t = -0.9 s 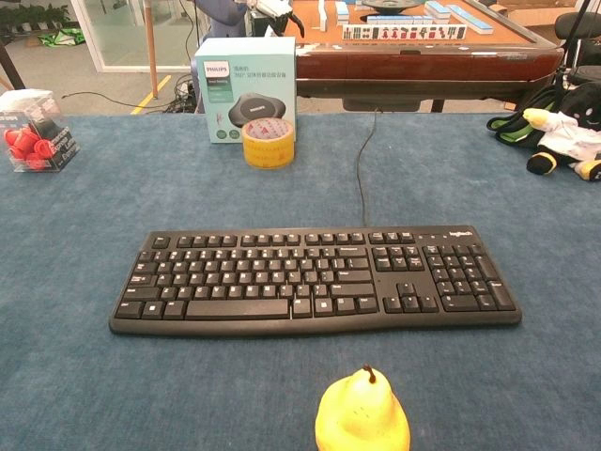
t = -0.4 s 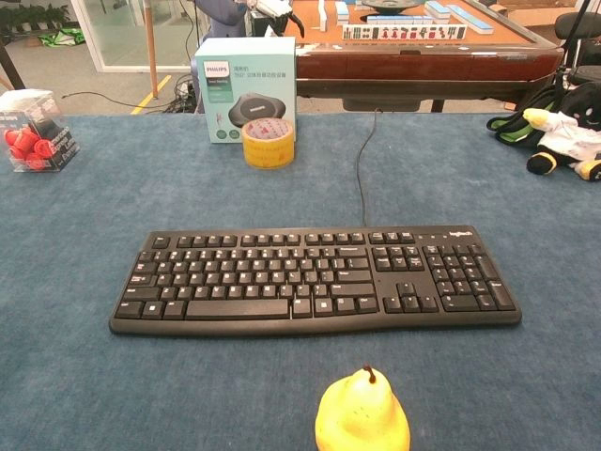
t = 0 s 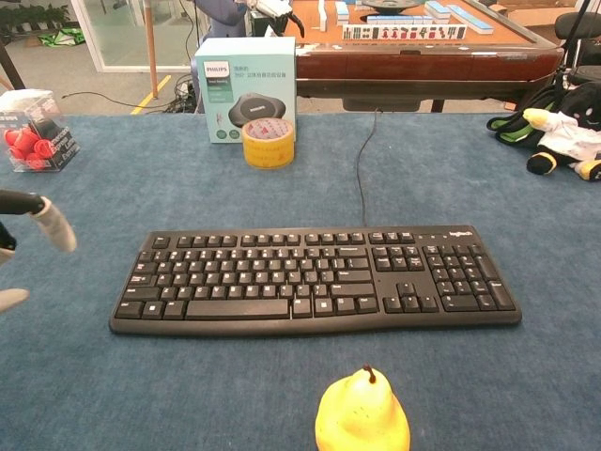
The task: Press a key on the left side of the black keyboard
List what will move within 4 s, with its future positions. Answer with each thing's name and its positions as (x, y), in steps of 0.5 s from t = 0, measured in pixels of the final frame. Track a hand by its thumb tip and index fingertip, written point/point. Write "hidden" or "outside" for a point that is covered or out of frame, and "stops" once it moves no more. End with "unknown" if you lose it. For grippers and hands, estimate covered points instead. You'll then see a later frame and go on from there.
white robot hand: (26, 294)/(71, 248) (100, 300)/(160, 237) (120, 309)/(177, 256) (134, 316)/(186, 268) (140, 320)/(188, 276) (135, 322)/(182, 280) (136, 319)/(184, 277) (77, 304)/(134, 250) outside

